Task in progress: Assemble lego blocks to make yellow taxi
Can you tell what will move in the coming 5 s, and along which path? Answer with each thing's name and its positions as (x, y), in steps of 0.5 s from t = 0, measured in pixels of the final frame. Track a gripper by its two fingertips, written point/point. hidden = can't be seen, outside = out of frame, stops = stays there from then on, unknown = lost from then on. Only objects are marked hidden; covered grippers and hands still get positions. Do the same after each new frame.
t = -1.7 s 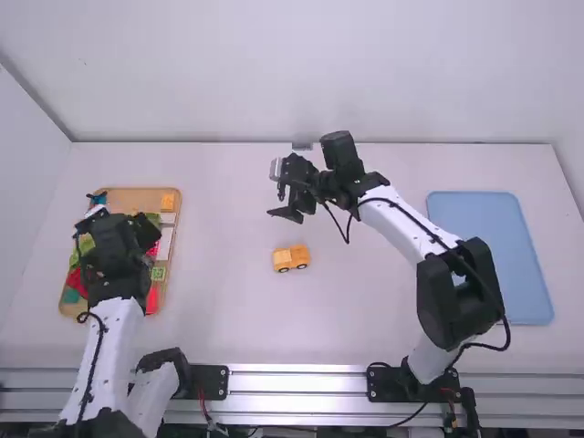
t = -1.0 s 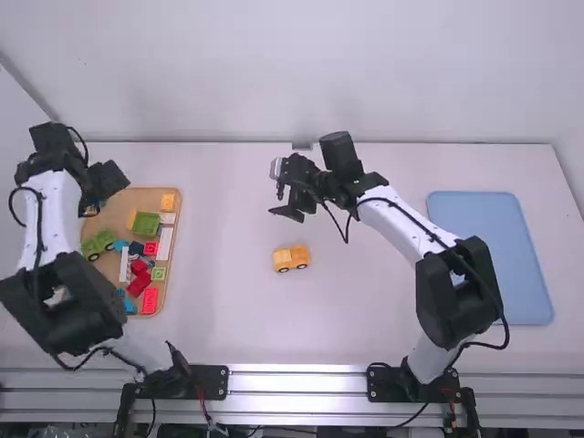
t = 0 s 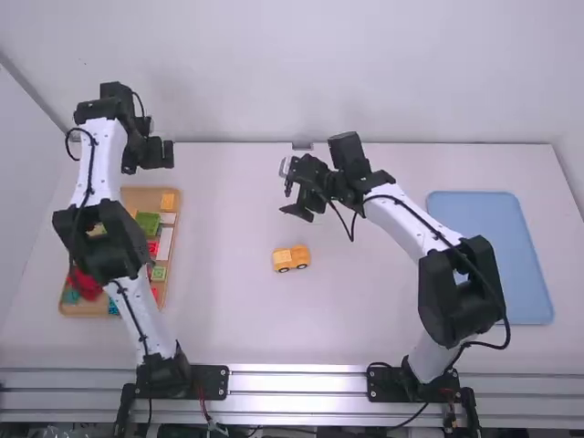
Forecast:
yellow lego block: (168, 202) (168, 202) (168, 202) (168, 202) (168, 202) hidden hidden hidden (253, 197) (267, 201) (269, 203)
robot's left gripper: (134, 169)/(171, 165) (151, 184)/(170, 184) (160, 196)/(177, 196) (159, 196)/(175, 196) (159, 198)/(176, 199) (158, 206)/(172, 207) (161, 205)/(171, 205) (167, 173)/(177, 174) (252, 194)/(259, 203) (270, 198)/(274, 208) (273, 201)/(276, 211)
robot's right gripper: (282, 207)/(290, 171) (284, 206)/(293, 170) (289, 201)/(299, 165) (289, 200)/(299, 164) (290, 200)/(300, 164) (290, 200)/(299, 163) (290, 201)/(300, 164) (291, 196)/(302, 160) (298, 199)/(297, 165) (282, 211)/(274, 182) (277, 210)/(271, 188)

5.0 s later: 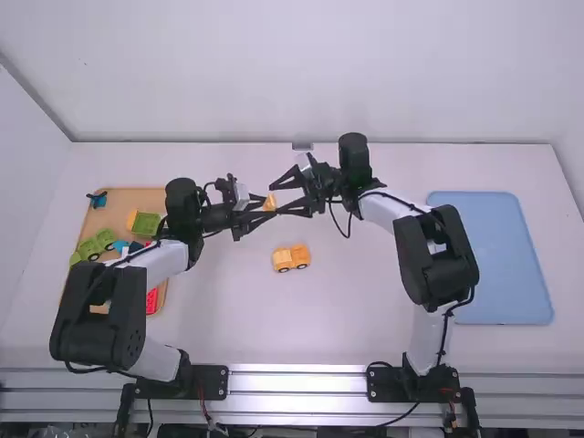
yellow lego block: (269, 203) (271, 203) (296, 203) (331, 210) (343, 249) (341, 249) (335, 245) (329, 247) stops
robot's left gripper: (273, 201)/(276, 211) (276, 203)/(279, 213) (272, 192)/(282, 227) (255, 195)/(276, 219) (243, 190)/(268, 213) stops
robot's right gripper: (277, 210)/(271, 188) (271, 209)/(267, 197) (270, 200)/(268, 190) (329, 205)/(336, 200) (335, 246)/(343, 240) (333, 244)/(341, 240) (330, 237)/(340, 240) (331, 238)/(336, 246) (333, 240)/(337, 249) (334, 242)/(338, 250) (331, 237)/(341, 256)

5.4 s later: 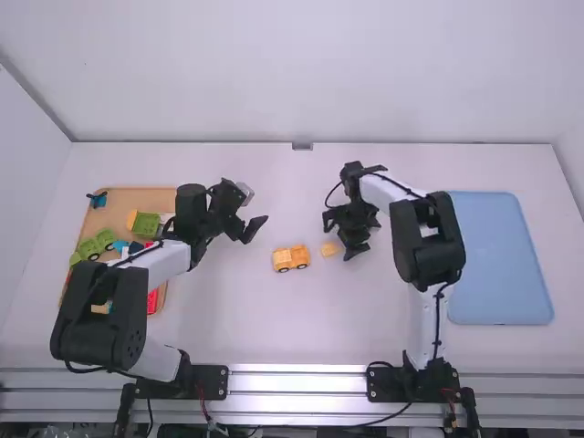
robot's left gripper: (242, 194)/(267, 217) (242, 194)/(267, 217) (242, 194)/(267, 218) (242, 193)/(266, 217) (242, 194)/(266, 219) (242, 194)/(266, 219) (242, 193)/(266, 218) (242, 194)/(267, 217) (257, 208)/(274, 238) (268, 223)/(278, 257) (278, 239)/(285, 273)
robot's right gripper: (327, 232)/(346, 258) (338, 236)/(361, 260) (330, 176)/(366, 177) (323, 166)/(350, 143) (331, 216)/(329, 186) (343, 227)/(341, 195) (333, 249)/(330, 217) (327, 262)/(323, 235) (330, 258)/(328, 237) (327, 255)/(326, 245) (328, 258)/(327, 246)

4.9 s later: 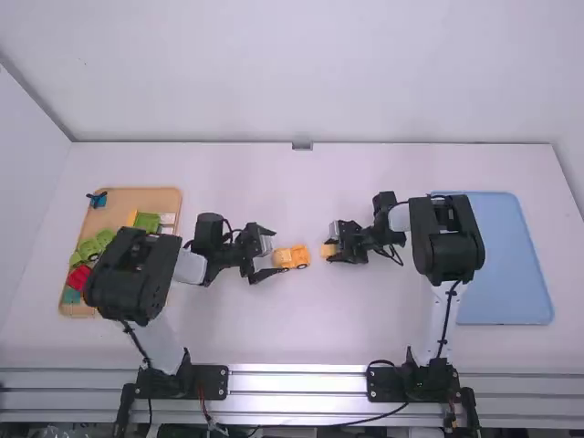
yellow lego block: (329, 250) (329, 250) (329, 250) (329, 250) (327, 246) (321, 237) (316, 230) (316, 240) (312, 246) (308, 251) (307, 253)
robot's left gripper: (276, 235)/(284, 269) (286, 241)/(290, 274) (291, 253)/(293, 271) (292, 246)/(294, 265) (296, 244)/(295, 263) (296, 246)/(295, 266) (296, 246)/(295, 265) (296, 246)/(295, 265) (297, 246)/(297, 266) stops
robot's right gripper: (328, 259)/(326, 245) (328, 256)/(327, 247) (330, 258)/(329, 245) (330, 256)/(329, 246) (329, 254)/(328, 245) (323, 241)/(320, 232) (323, 227)/(321, 217) (317, 246)/(316, 236) (314, 253)/(313, 243) (308, 258)/(307, 248) (309, 258)/(308, 248)

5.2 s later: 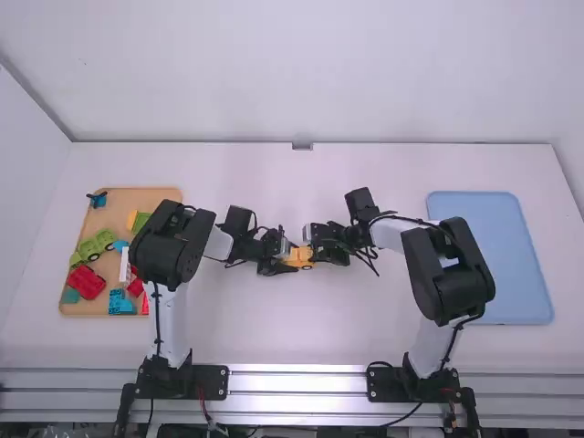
robot's left gripper: (299, 250)/(298, 269) (299, 249)/(298, 269) (299, 251)/(298, 270) (299, 250)/(298, 270) (299, 250)/(298, 269) (299, 250)/(298, 269) (298, 250)/(297, 269) (299, 244)/(298, 276) (251, 242)/(259, 269) (193, 195)/(217, 218) (123, 209)/(162, 196)
robot's right gripper: (309, 258)/(308, 248) (306, 257)/(305, 247) (307, 259)/(306, 249) (308, 263)/(307, 244) (315, 254)/(315, 249) (307, 253)/(307, 253) (307, 258)/(306, 247) (311, 253)/(308, 222) (306, 251)/(304, 216) (278, 228)/(280, 193) (267, 208)/(270, 174)

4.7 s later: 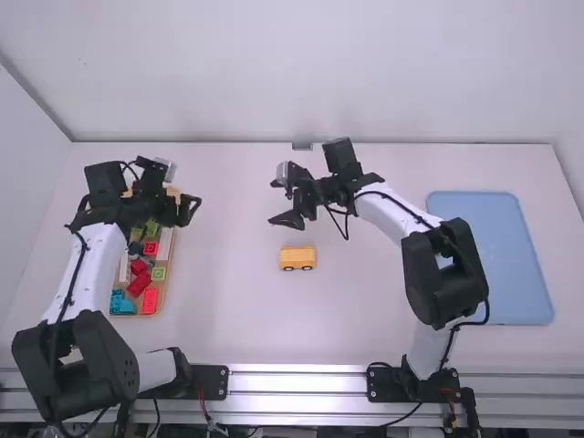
large green lego block: (146, 224) (146, 224) (146, 224) (146, 224) (146, 224) (146, 224) (147, 224) (151, 224) (155, 224) (158, 224) (160, 225)
robot's left gripper: (167, 191)/(199, 201) (94, 220)/(133, 198) (33, 237)/(74, 208) (17, 234)/(57, 204) (48, 233)/(85, 209) (91, 218)/(121, 204) (102, 226)/(126, 218) (112, 228)/(135, 224) (121, 229)/(143, 229) (119, 224)/(151, 224) (122, 223)/(155, 222)
robot's right gripper: (270, 219)/(272, 185) (266, 205)/(269, 171) (254, 207)/(259, 171) (255, 205)/(261, 169) (257, 205)/(263, 169) (258, 207)/(265, 173) stops

